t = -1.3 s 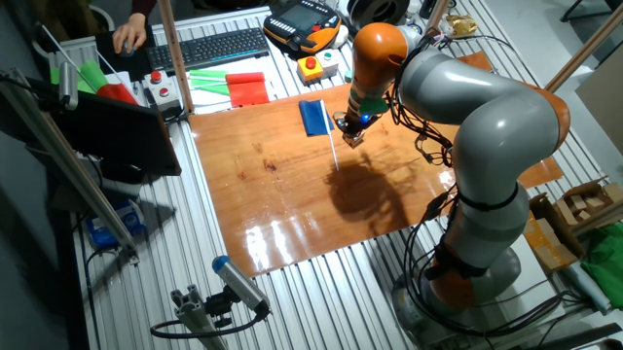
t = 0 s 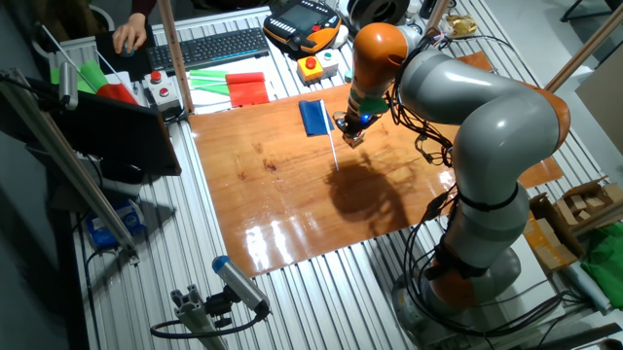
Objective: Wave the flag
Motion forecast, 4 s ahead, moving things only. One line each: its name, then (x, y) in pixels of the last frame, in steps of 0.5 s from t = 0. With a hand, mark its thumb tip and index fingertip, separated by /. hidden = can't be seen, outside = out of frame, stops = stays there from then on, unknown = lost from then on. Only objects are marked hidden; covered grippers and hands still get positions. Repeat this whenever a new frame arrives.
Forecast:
human hand: (135, 49)/(128, 52) (135, 49)/(128, 52) (135, 49)/(128, 52) (135, 49)/(128, 52) (135, 49)/(128, 52) (143, 47)/(137, 51) (156, 43)/(151, 47) (175, 39)/(171, 44) (215, 31)/(214, 39)

